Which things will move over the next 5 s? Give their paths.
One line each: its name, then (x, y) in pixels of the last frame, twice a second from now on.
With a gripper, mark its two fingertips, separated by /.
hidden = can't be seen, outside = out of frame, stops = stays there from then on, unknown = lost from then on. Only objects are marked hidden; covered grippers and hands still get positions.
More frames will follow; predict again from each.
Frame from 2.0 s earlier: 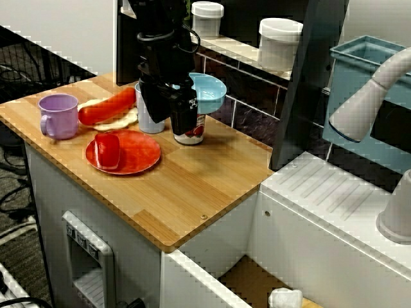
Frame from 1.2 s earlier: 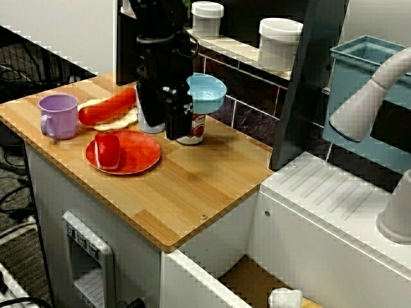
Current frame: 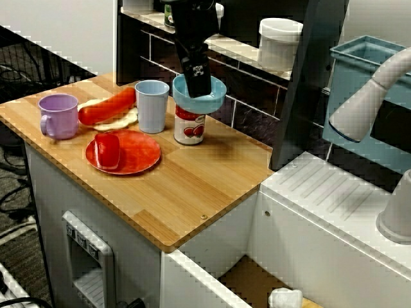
light blue bowl: (200, 93) (200, 93) (200, 93) (199, 93) (194, 92) (186, 91) (184, 90) (184, 86) (190, 101) (197, 117) (203, 132)
black robot gripper: (193, 83)/(200, 96) (193, 86)/(197, 100) (189, 95)/(194, 110) (190, 101)/(194, 117) (189, 99)/(192, 113) (188, 94)/(192, 109) (186, 92)/(189, 106) (186, 88)/(189, 102) (192, 104)/(195, 119) (199, 121)/(202, 136) (205, 137)/(208, 153)

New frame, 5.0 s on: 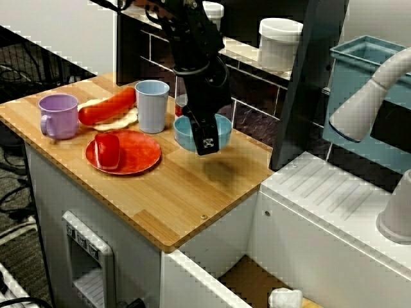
light blue bowl: (203, 132) (212, 137) (212, 143) (211, 149) (211, 152) (210, 155) stops
black robot gripper: (205, 137)/(208, 153) (215, 140)/(218, 156) (215, 146)/(217, 162) (215, 152)/(217, 168) (214, 155)/(216, 173) (213, 157)/(214, 177) (201, 140)/(206, 158) (180, 121)/(193, 136) (162, 121)/(182, 134) (147, 121)/(175, 131) (135, 123)/(169, 133)

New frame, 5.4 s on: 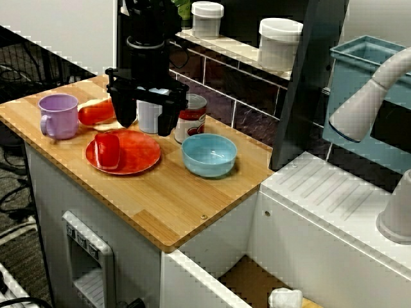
black robot gripper: (127, 126)/(164, 135) (112, 130)/(153, 137) (92, 135)/(134, 141) (87, 135)/(130, 140) (82, 136)/(127, 139) (73, 140)/(119, 140) (68, 142)/(114, 139) (72, 146)/(117, 141) (79, 152)/(121, 145) (86, 155)/(126, 148) (92, 154)/(130, 147)

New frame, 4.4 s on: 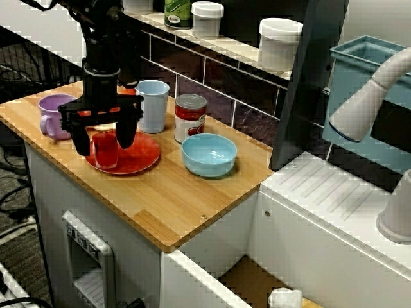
red and white toy sushi: (105, 151) (107, 150) (117, 145) (127, 140) (142, 131) (160, 121) (186, 115) (212, 108) (216, 121) (212, 134) (210, 145)
black robot gripper: (85, 155)/(125, 148) (90, 155)/(129, 148) (101, 150)/(137, 145) (111, 145)/(145, 142) (126, 135)/(159, 134) (145, 125)/(177, 127) (171, 120)/(203, 121) (196, 114)/(228, 115) (200, 126)/(232, 128) (197, 137)/(229, 141) (190, 149)/(224, 155)

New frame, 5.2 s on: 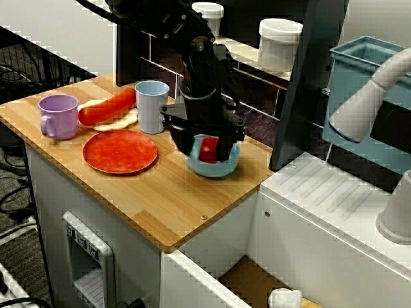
black robot gripper: (187, 154)/(222, 160) (179, 155)/(217, 161) (171, 140)/(211, 144) (161, 123)/(198, 126) (160, 118)/(195, 123) (165, 116)/(199, 123) (170, 118)/(203, 124) (172, 118)/(205, 125) (172, 119)/(205, 126) (168, 118)/(201, 125) (164, 114)/(197, 122)

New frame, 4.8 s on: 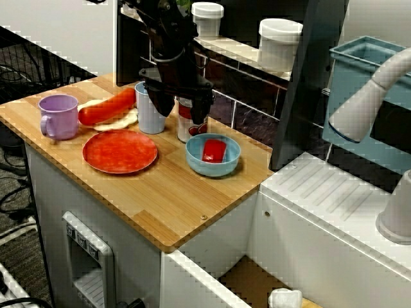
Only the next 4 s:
red and white tomato can: (193, 119) (193, 119) (193, 118) (193, 116) (193, 115) (192, 114) (191, 112) stops
black robot gripper: (165, 116)/(198, 124) (163, 111)/(196, 119) (165, 110)/(198, 117) (170, 109)/(202, 115) (171, 108)/(203, 114) (169, 111)/(202, 116) (167, 117)/(200, 123) (171, 118)/(193, 122) (173, 119)/(189, 122)

